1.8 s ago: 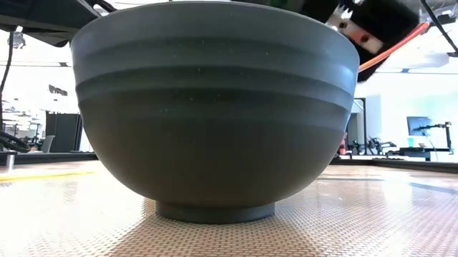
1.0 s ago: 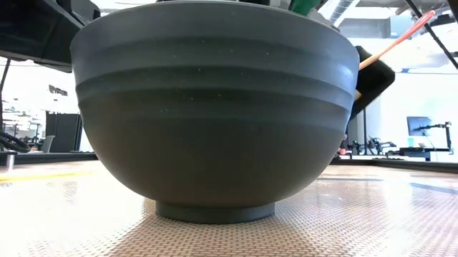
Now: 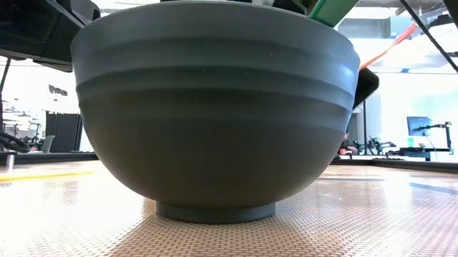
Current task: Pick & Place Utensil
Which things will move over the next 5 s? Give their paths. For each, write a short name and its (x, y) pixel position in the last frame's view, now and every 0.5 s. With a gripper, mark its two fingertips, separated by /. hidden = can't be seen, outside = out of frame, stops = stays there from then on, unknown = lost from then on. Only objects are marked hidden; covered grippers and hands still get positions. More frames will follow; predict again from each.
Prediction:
left gripper: (208, 128)/(222, 125) (202, 126)/(222, 122) (197, 104)/(222, 100) (186, 79)/(215, 75) (182, 71)/(211, 68) (179, 80)/(211, 77) (167, 94)/(205, 87) (157, 109)/(198, 101) (148, 125)/(191, 115) (144, 131)/(187, 120) (144, 132)/(187, 121)
right gripper: (258, 50)/(290, 63) (250, 42)/(282, 56) (247, 21)/(279, 36) (261, 11)/(293, 18) outside (315, 46)/(333, 64) (306, 58)/(324, 76) (301, 66)/(319, 84) (298, 74)/(316, 91) stops

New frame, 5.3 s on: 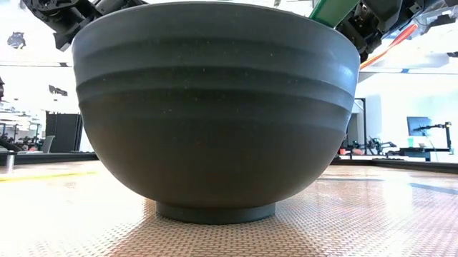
left gripper: (145, 132)/(188, 121) (146, 134)/(187, 123) (147, 135)/(186, 125) (149, 137)/(186, 126) (152, 138)/(186, 127) (154, 139)/(184, 128) (156, 137)/(181, 128) (157, 130)/(179, 123) (160, 108)/(182, 101) (158, 98)/(180, 91) (151, 94)/(173, 89)

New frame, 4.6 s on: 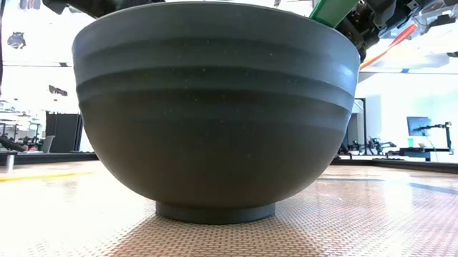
yellow plastic utensil: (41, 176) (41, 176) (41, 176) (41, 176) (41, 176) (41, 176) (41, 176) (41, 176) (41, 176) (40, 175) (28, 174)
left gripper: (157, 96)/(179, 89) (150, 94)/(171, 89) (138, 97)/(160, 94) (124, 106)/(145, 103) (114, 124)/(135, 120) (109, 136)/(134, 133) (108, 128)/(137, 123) (110, 108)/(140, 102) (106, 94)/(138, 87) (78, 106)/(106, 99) (43, 150)/(40, 146)

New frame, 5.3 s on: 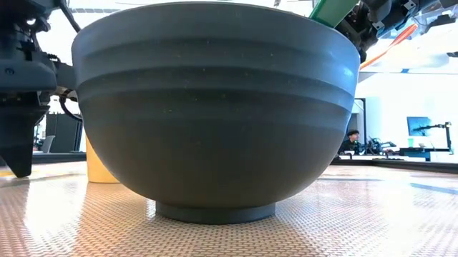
yellow plastic utensil: (21, 173) (34, 174) (39, 170) hidden hidden hidden hidden hidden hidden hidden hidden
left gripper: (21, 177)/(0, 173) (34, 175)/(23, 172) (42, 171)/(38, 170) (80, 136)/(81, 134) (122, 101)/(127, 99) (161, 81)/(166, 79) (173, 84)/(178, 83) (174, 98)/(179, 96) (172, 111)/(177, 109) (165, 113)/(186, 107) (163, 101)/(192, 94)

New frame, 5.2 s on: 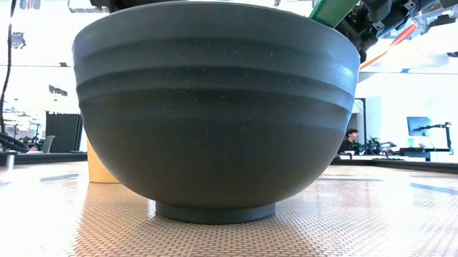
left gripper: (165, 93)/(193, 86) (168, 68)/(197, 61) (168, 50)/(197, 43) (168, 39)/(193, 32) (164, 40)/(189, 33) (160, 43)/(185, 36) (149, 49)/(171, 41) (138, 55)/(160, 45) (130, 58)/(152, 49) stops
right gripper: (295, 75)/(313, 93) (295, 75)/(313, 93) (295, 75)/(313, 93) (336, 14)/(357, 39) (370, 0)/(381, 22) (375, 0)/(388, 24) (383, 2)/(397, 38) (385, 8)/(399, 50) (384, 15)/(394, 58) (382, 27)/(392, 68) (382, 32)/(391, 72)

